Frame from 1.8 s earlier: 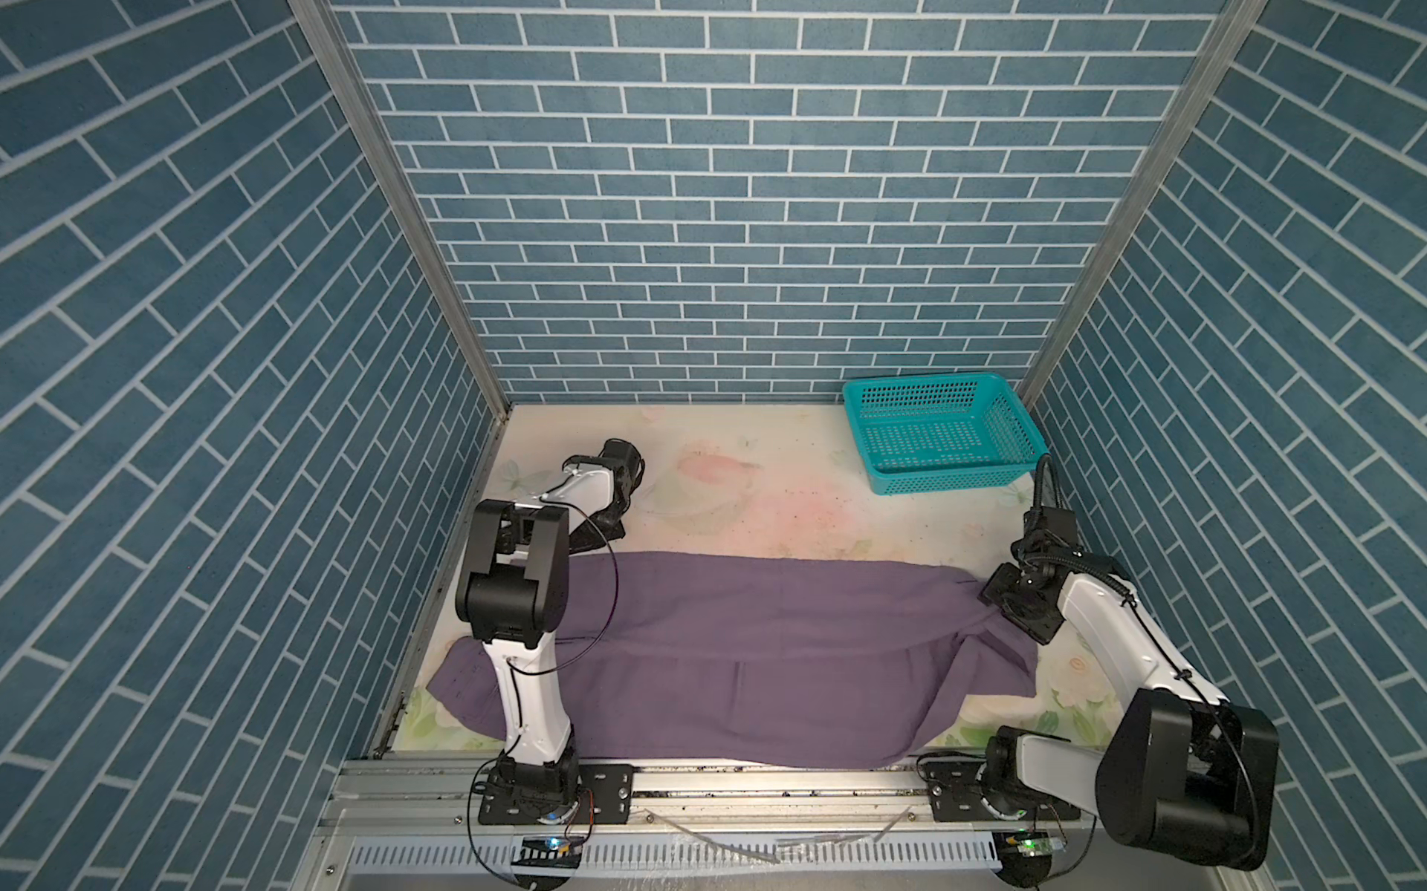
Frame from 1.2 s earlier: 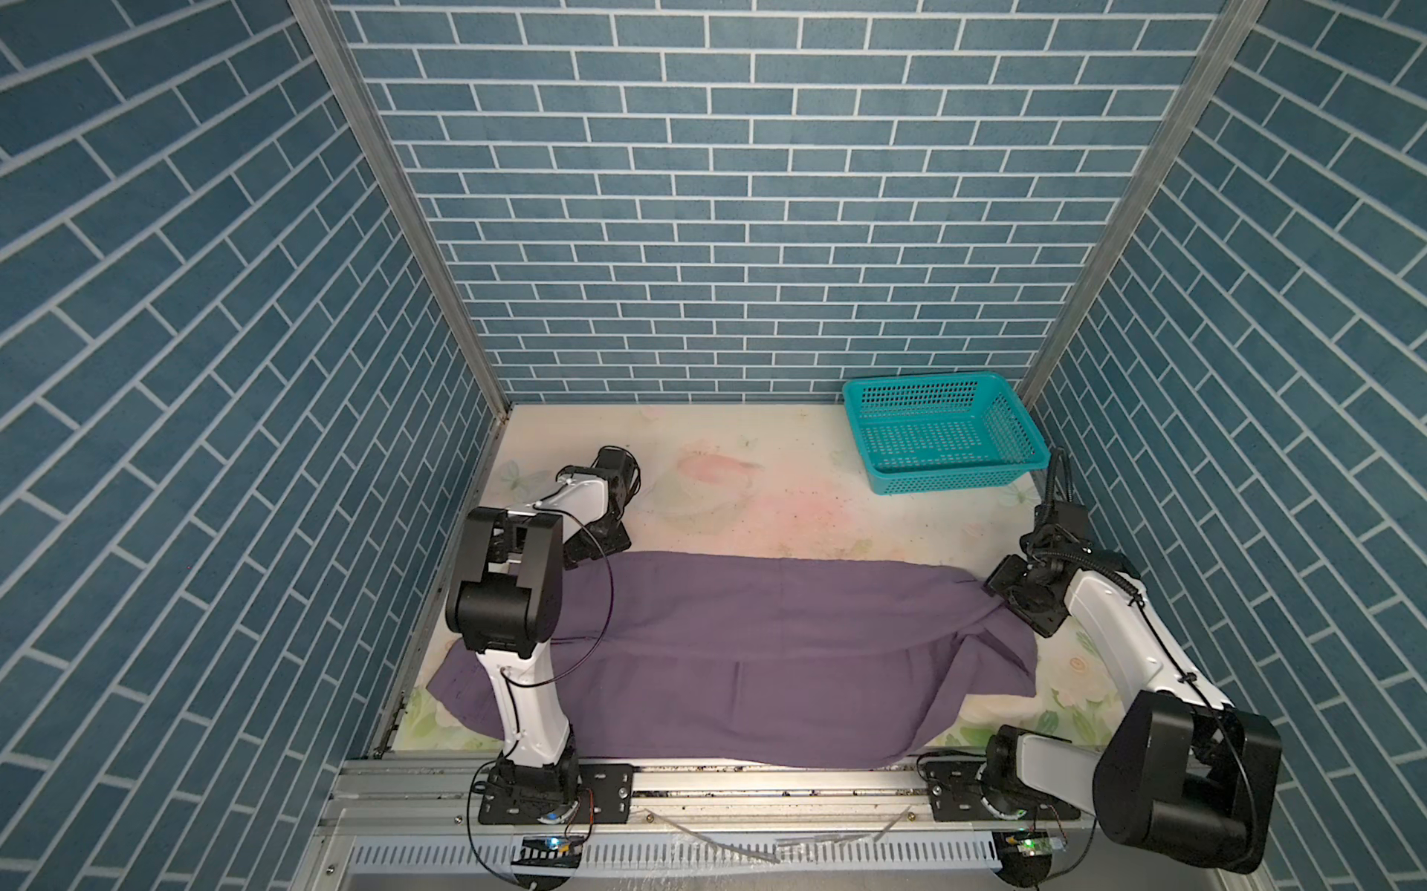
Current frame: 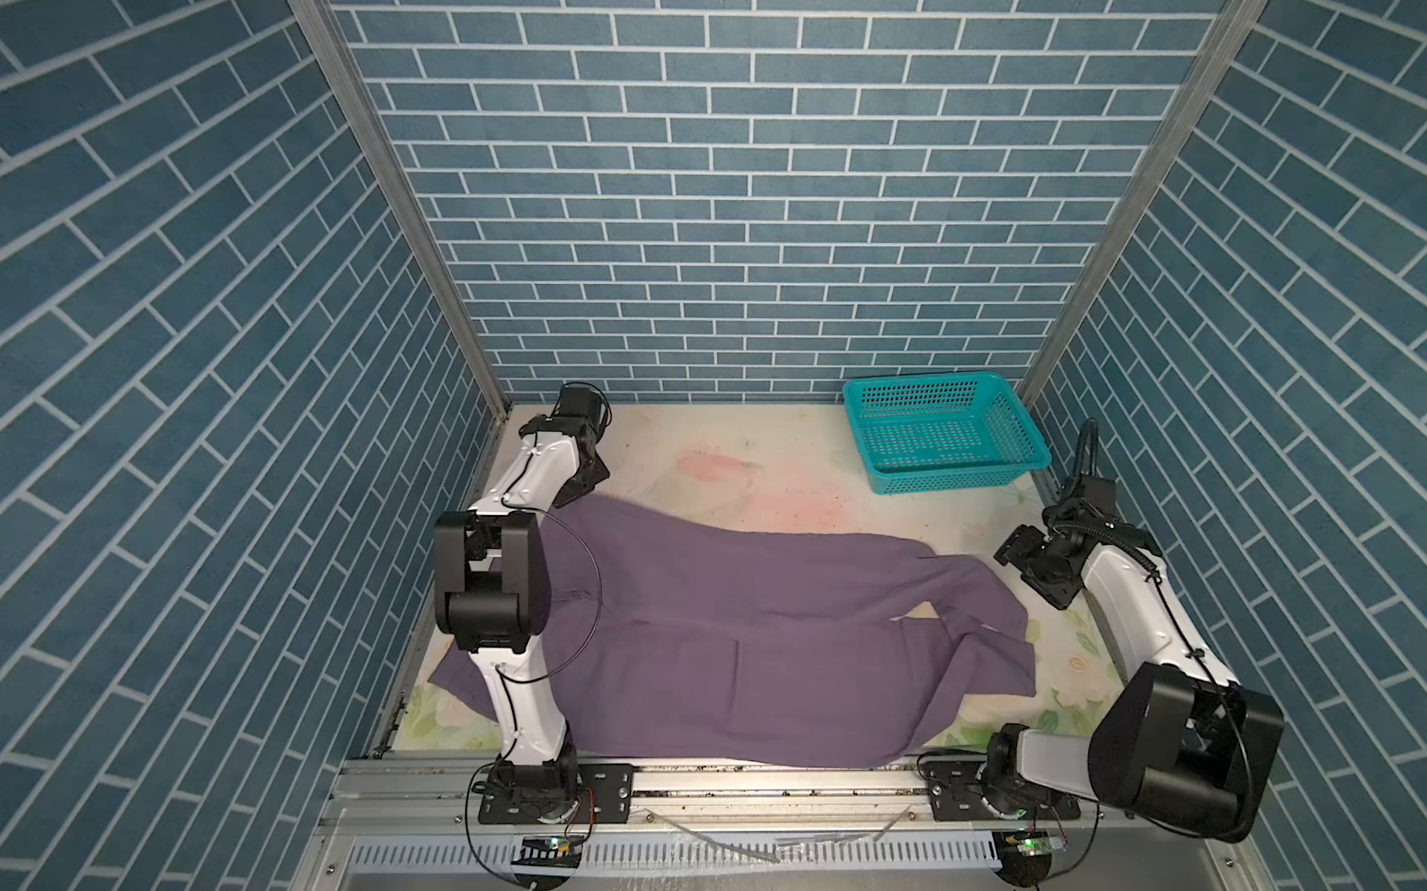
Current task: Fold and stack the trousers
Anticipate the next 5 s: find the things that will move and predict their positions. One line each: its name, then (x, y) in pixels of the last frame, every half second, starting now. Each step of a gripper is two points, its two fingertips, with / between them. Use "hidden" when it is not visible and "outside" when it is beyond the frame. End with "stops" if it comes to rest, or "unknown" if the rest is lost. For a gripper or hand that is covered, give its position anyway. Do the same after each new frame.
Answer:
robot's right gripper: (1002, 558)/(1038, 587) (968, 588)/(988, 606) (1031, 500)/(1032, 500) (974, 579)/(1010, 602) (970, 588)/(1002, 610) (991, 585)/(992, 586) (1051, 503)/(1052, 505) (992, 604)/(1024, 632) (986, 567)/(1011, 587) (976, 569)/(977, 570) (1049, 496)/(1068, 508)

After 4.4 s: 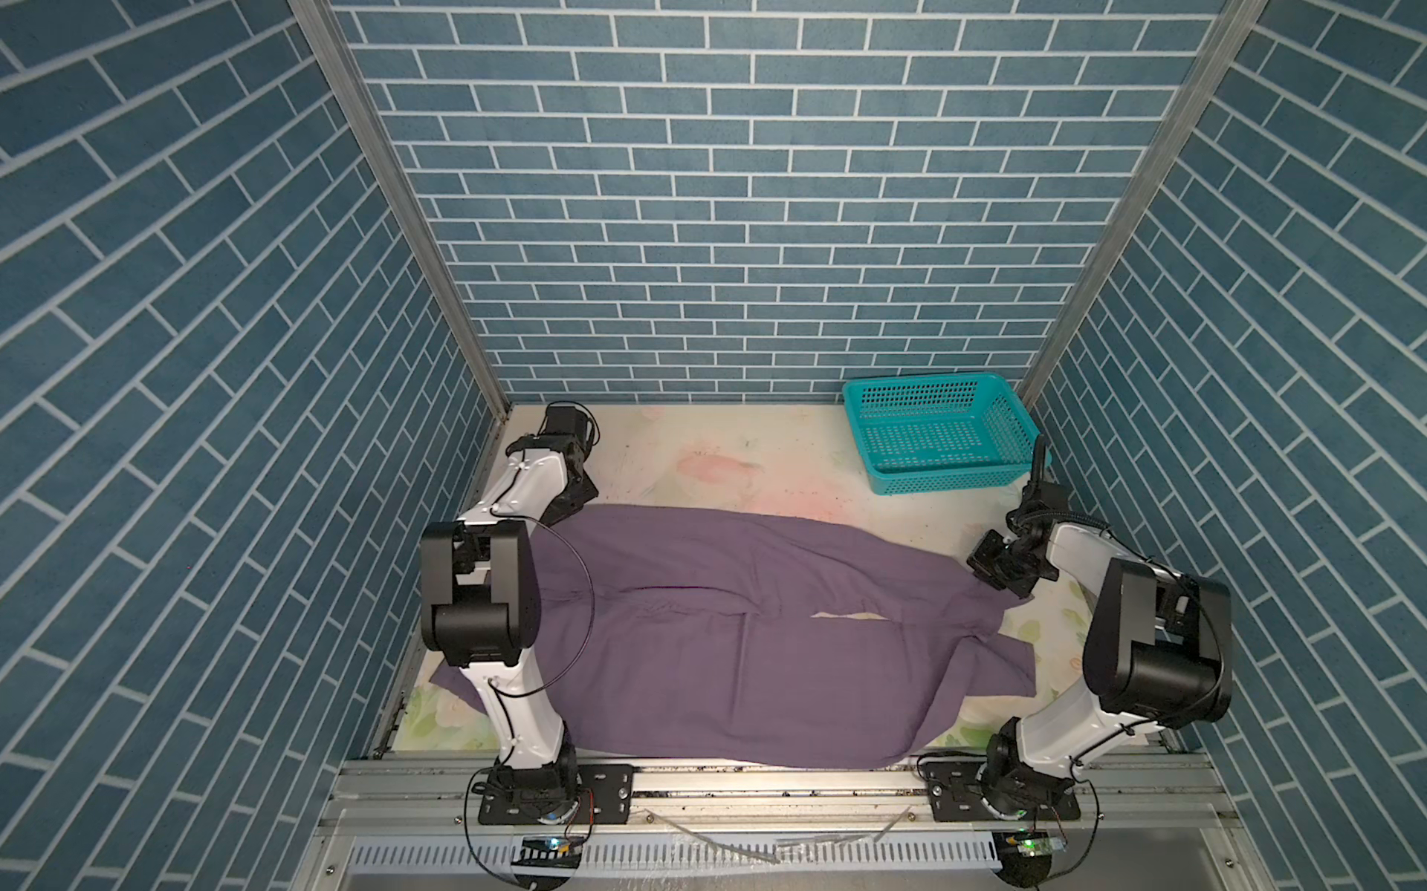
purple trousers: (722, 637) (728, 638) (733, 639) (736, 639) (736, 638) (737, 636) (740, 633) (741, 631) (742, 628) (745, 619) (749, 610)
robot's left gripper: (560, 510)/(560, 510) (560, 512)/(561, 511) (560, 513)/(560, 512) (564, 514)/(565, 514) (575, 509)/(576, 509) (595, 493)/(596, 493) (594, 493)/(594, 493) (591, 496)/(592, 496) (593, 494)/(594, 494) (595, 471)/(603, 468) (559, 481)/(598, 464)
robot's right gripper: (975, 573)/(975, 574) (1052, 495)/(1053, 495) (1003, 565)/(1040, 589) (991, 582)/(992, 583) (989, 565)/(990, 565) (1001, 540)/(1006, 545) (1010, 541)/(1031, 558) (1018, 557)/(1041, 572) (1028, 542)/(1029, 543) (1032, 503)/(1034, 505) (1032, 511)/(1055, 532)

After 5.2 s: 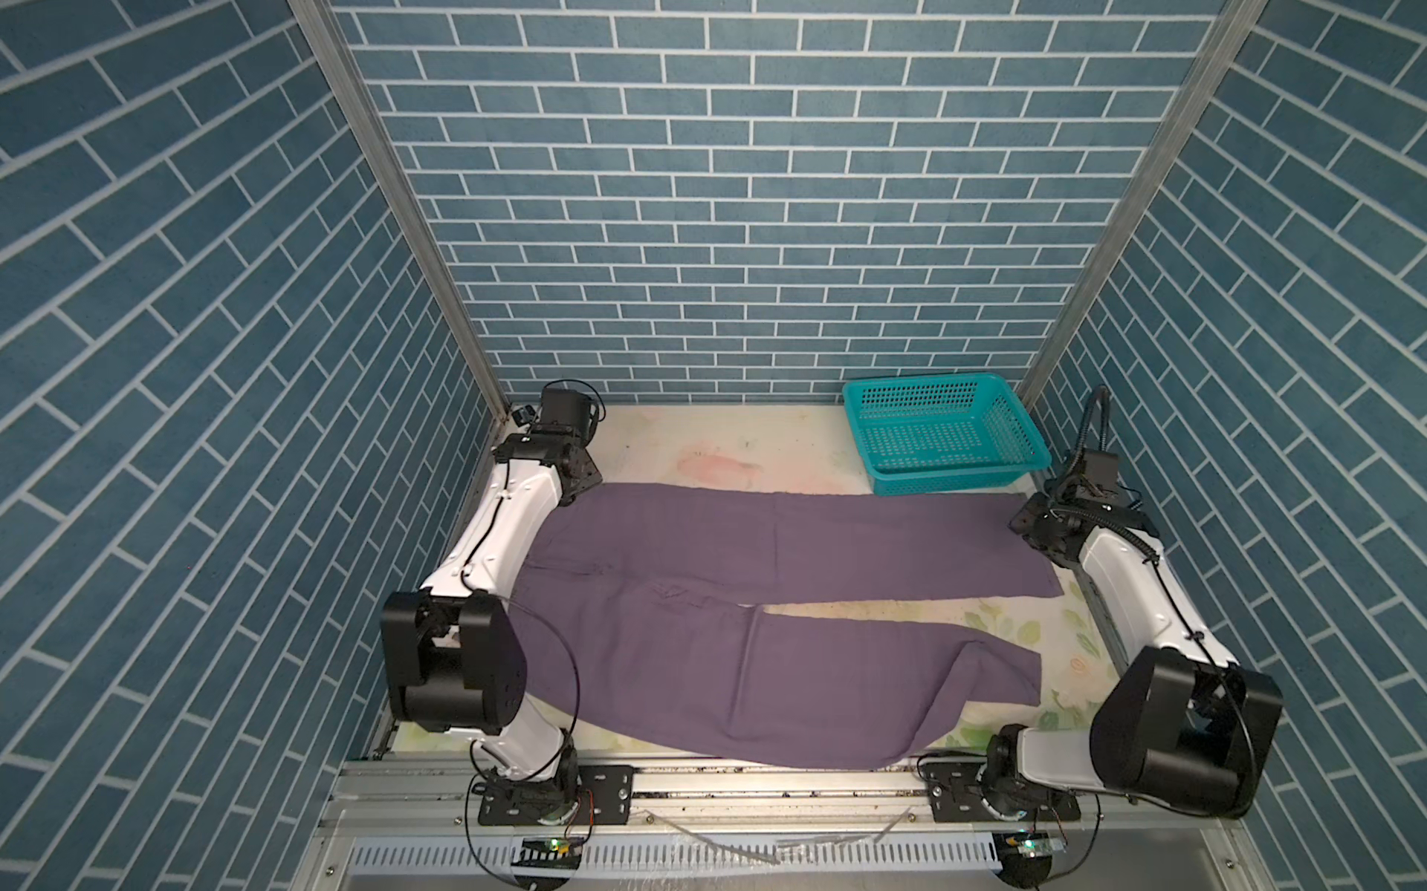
purple trousers: (749, 610) (749, 610) (749, 610) (750, 606) (755, 580) (764, 590) stops
robot's left gripper: (545, 494)/(578, 476) (535, 595)/(577, 570) (532, 608)/(576, 579) (530, 613)/(574, 584) (528, 617)/(570, 587) (532, 613)/(563, 590) (527, 625)/(561, 599) (559, 620)/(589, 600) (548, 623)/(582, 596) (542, 633)/(571, 607) (542, 623)/(564, 603)
robot's right gripper: (1021, 522)/(1047, 541) (949, 625)/(985, 644) (945, 660)/(971, 672) (964, 666)/(965, 666) (1031, 619)/(1033, 619) (1037, 678)/(1038, 678) (1053, 629)/(1071, 646) (967, 640)/(986, 650) (937, 620)/(965, 638) (939, 602)/(964, 617) (988, 609)/(1013, 626)

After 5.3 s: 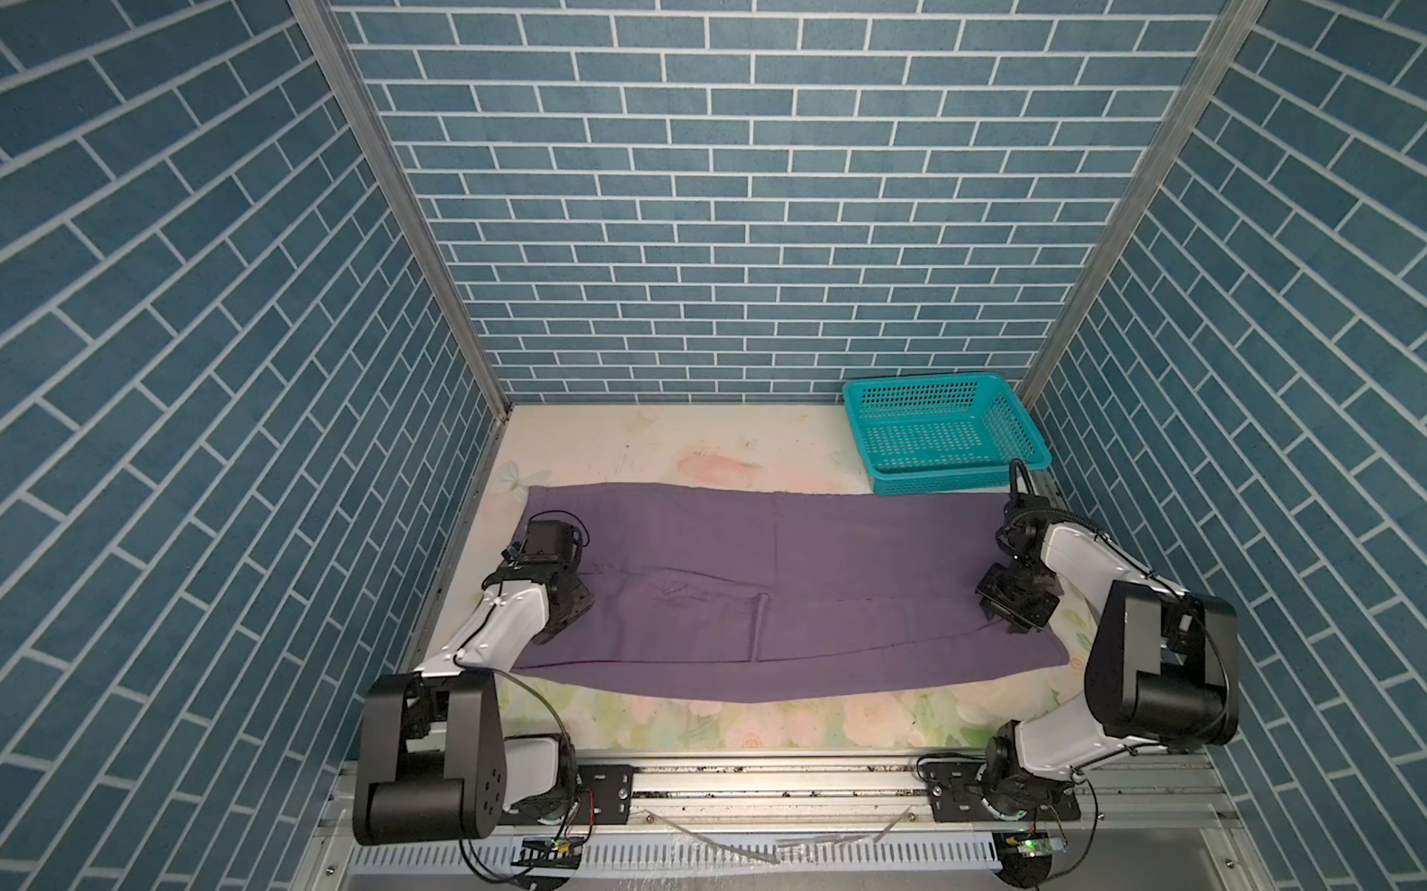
robot's left gripper: (550, 622)/(573, 605) (560, 618)/(582, 601) (560, 617)/(583, 601) (561, 614)/(583, 598) (559, 615)/(583, 597) (535, 630)/(573, 600) (524, 653)/(563, 620) (513, 651)/(544, 624) (619, 601)/(648, 594) (611, 581)/(646, 570) (584, 568)/(613, 554)
robot's right gripper: (992, 619)/(1009, 630) (1012, 628)/(1013, 628) (986, 625)/(1023, 645) (1011, 643)/(1012, 644) (1034, 653)/(1035, 654) (1049, 631)/(1049, 632) (1048, 641)/(1049, 642) (1055, 637)/(1059, 644) (951, 628)/(952, 629) (958, 624)/(958, 624) (959, 594)/(960, 594)

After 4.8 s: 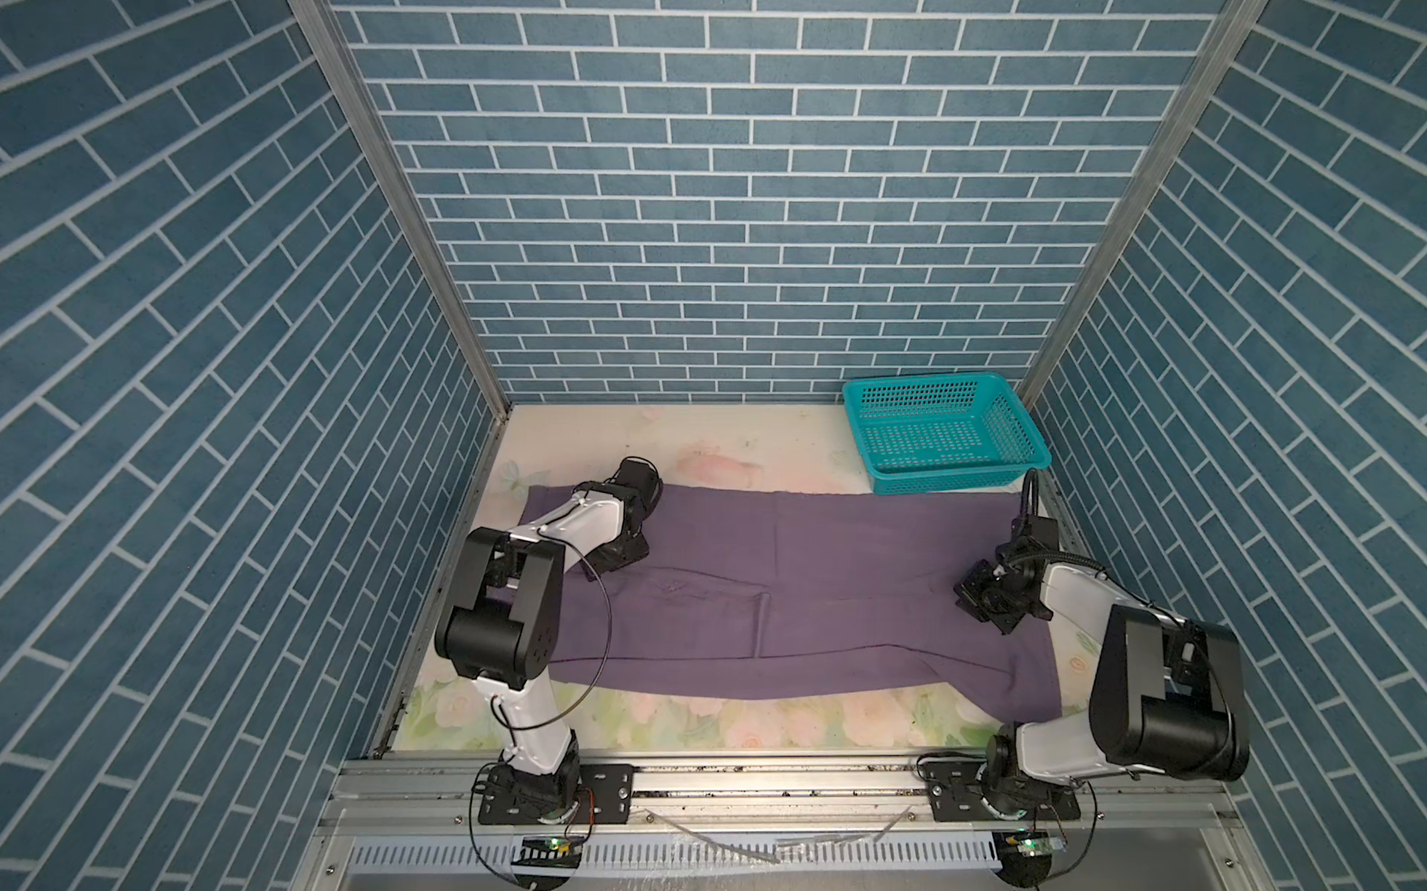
robot's left gripper: (592, 570)/(622, 556) (568, 558)/(593, 541) (555, 541)/(586, 519) (559, 617)/(592, 598) (565, 619)/(598, 600) (568, 618)/(600, 600) (569, 618)/(602, 600) (561, 607)/(594, 587) stops
robot's right gripper: (959, 604)/(960, 604) (957, 578)/(958, 579) (951, 563)/(952, 564) (835, 593)/(846, 592) (764, 618)/(783, 608) (750, 643)/(763, 635) (751, 658)/(752, 658) (753, 719)/(754, 718) (750, 651)/(767, 636) (741, 656)/(756, 642) (744, 657)/(745, 657)

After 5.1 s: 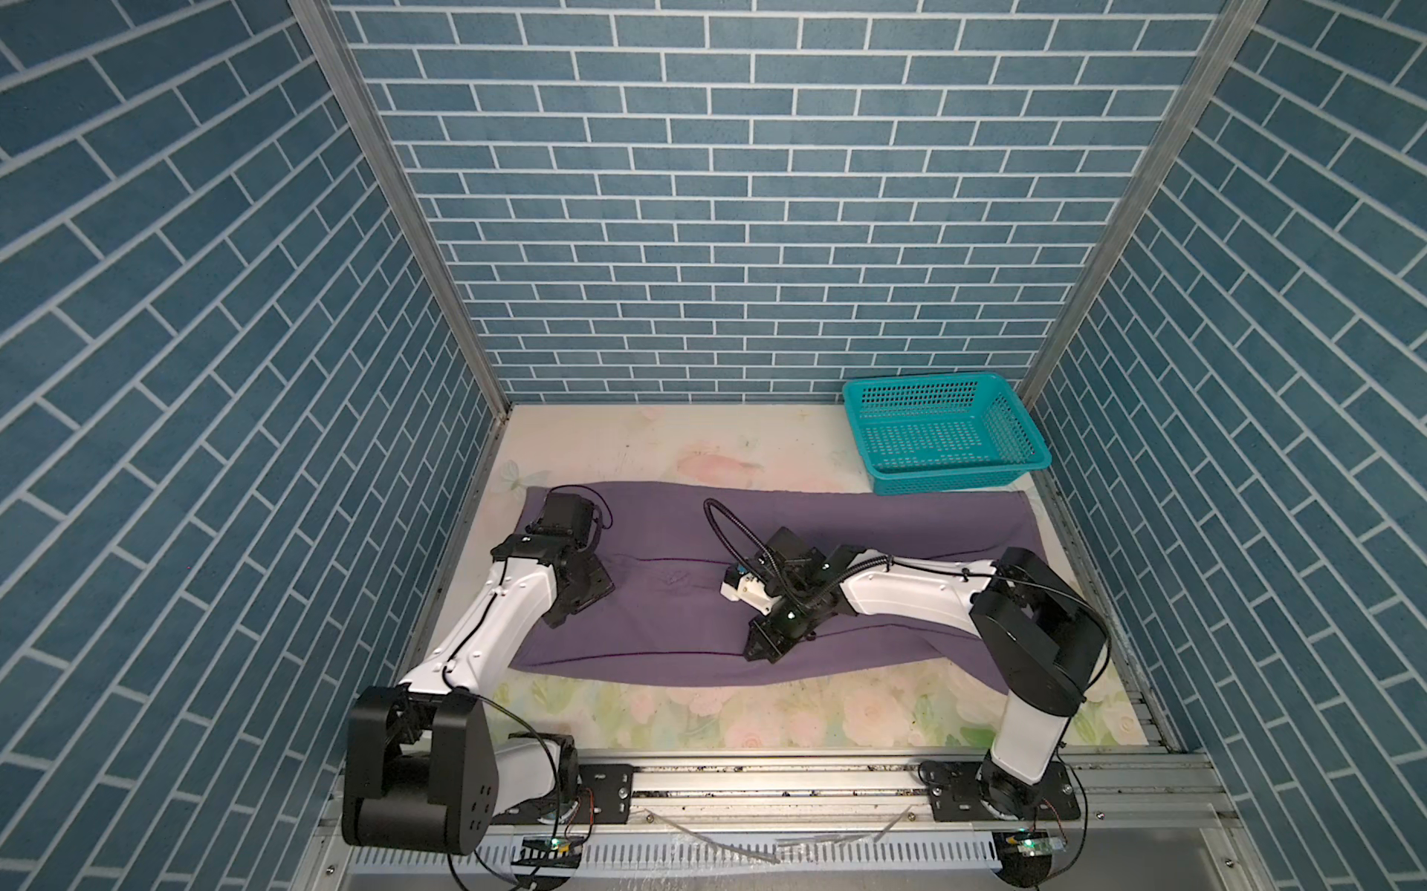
robot's left gripper: (567, 609)/(599, 588) (566, 606)/(598, 586) (560, 607)/(593, 585) (505, 643)/(561, 599) (516, 652)/(567, 606) (527, 652)/(576, 607) (533, 644)/(580, 599) (533, 644)/(580, 599) (528, 658)/(574, 610) (504, 695)/(550, 641) (493, 704)/(522, 656)
robot's right gripper: (745, 658)/(746, 658) (743, 705)/(744, 705) (737, 741)/(749, 728) (901, 632)/(950, 646) (963, 652)/(1019, 696) (982, 663)/(1021, 722) (1016, 670)/(1043, 734) (1048, 699)/(1049, 700) (1068, 710)/(1068, 712) (1068, 702)/(1068, 703) (1065, 695)/(1065, 696)

